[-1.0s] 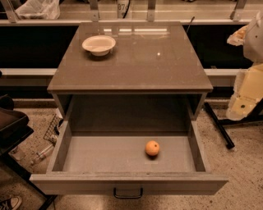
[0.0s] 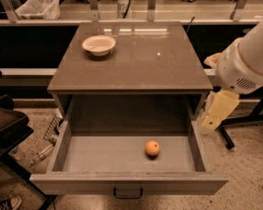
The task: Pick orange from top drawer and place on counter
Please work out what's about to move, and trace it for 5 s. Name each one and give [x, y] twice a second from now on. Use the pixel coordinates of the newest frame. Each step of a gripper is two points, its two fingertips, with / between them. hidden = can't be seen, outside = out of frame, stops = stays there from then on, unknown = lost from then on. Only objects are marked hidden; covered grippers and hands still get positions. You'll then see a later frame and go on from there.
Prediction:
robot gripper: [205, 62]/[204, 129] [183, 86]/[177, 145] [174, 95]/[167, 148] [170, 100]/[162, 152] [166, 110]/[156, 159] [156, 126]/[149, 157] [155, 128]/[147, 166] [153, 126]/[145, 167] [149, 130]/[143, 164] [145, 138]/[143, 156] [144, 141]/[143, 154]

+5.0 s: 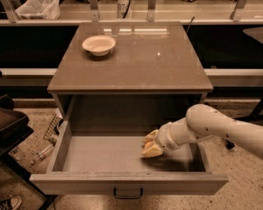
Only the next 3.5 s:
orange: [151, 148] [149, 133] [150, 112] [156, 81] [155, 60] [150, 67] [148, 69] [149, 69]
robot gripper: [144, 141]/[143, 154] [140, 126]/[140, 139] [140, 105]/[139, 115] [146, 73]/[144, 83] [145, 52]/[143, 61] [141, 60]/[138, 68] [140, 62]/[137, 70] [140, 62]/[138, 71]

